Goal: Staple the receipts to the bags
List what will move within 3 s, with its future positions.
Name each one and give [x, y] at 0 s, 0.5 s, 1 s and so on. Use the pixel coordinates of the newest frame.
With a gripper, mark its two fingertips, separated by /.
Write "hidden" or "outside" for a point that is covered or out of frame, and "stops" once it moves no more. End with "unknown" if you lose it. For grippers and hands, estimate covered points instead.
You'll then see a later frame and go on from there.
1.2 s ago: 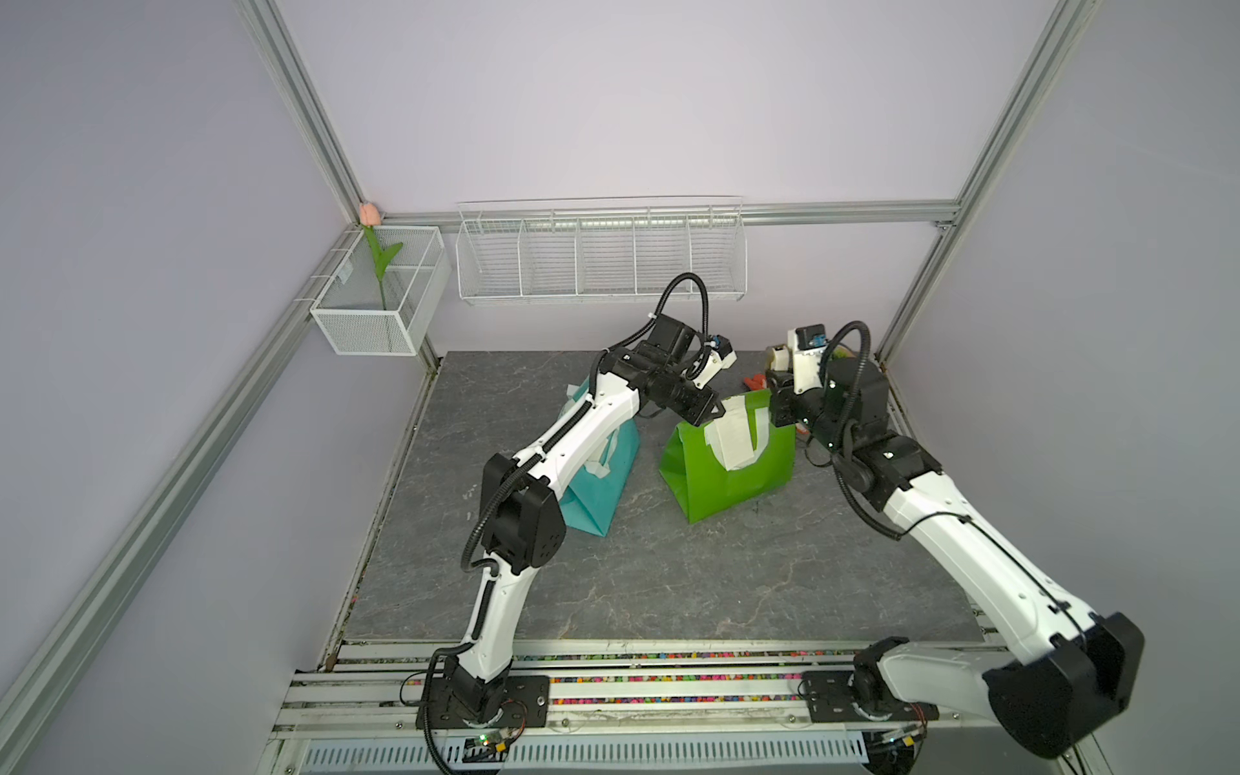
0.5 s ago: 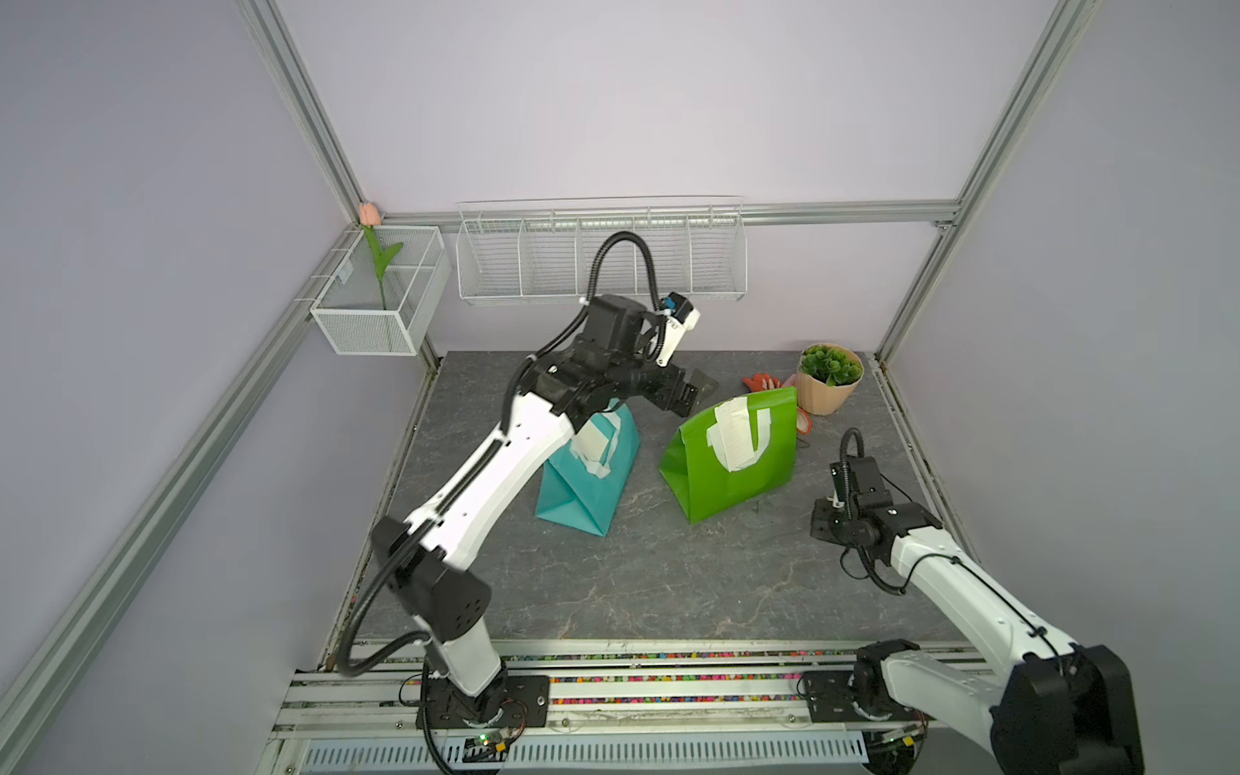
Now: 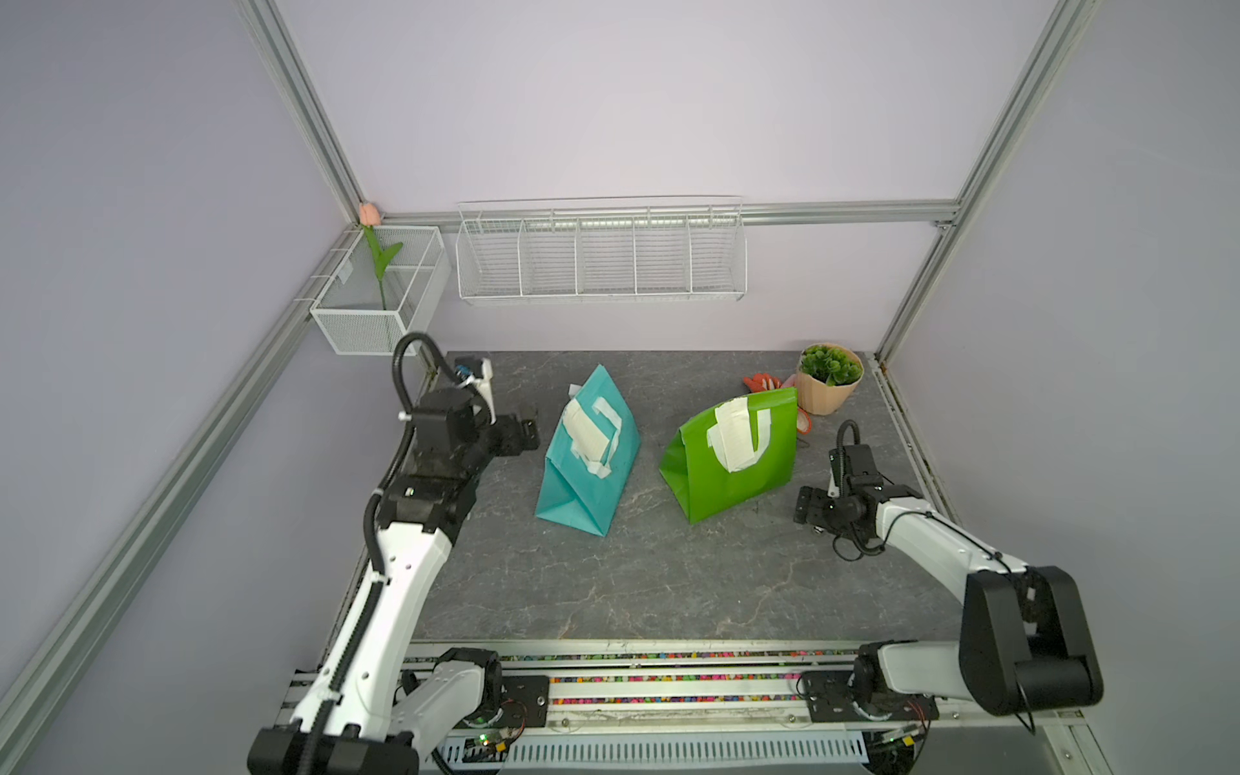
robot's left gripper: [478, 412]/[533, 408] [468, 487]/[516, 478] [466, 464]/[513, 455] [462, 460]/[509, 450] [467, 460]/[515, 452] [466, 485]/[514, 476] [466, 458]/[514, 449]
robot's right gripper: [799, 510]/[841, 523] [820, 457]/[866, 458] [816, 454]/[861, 453] [812, 463]/[855, 465] [814, 460]/[857, 463] [819, 477]/[864, 482] [820, 454]/[864, 459]

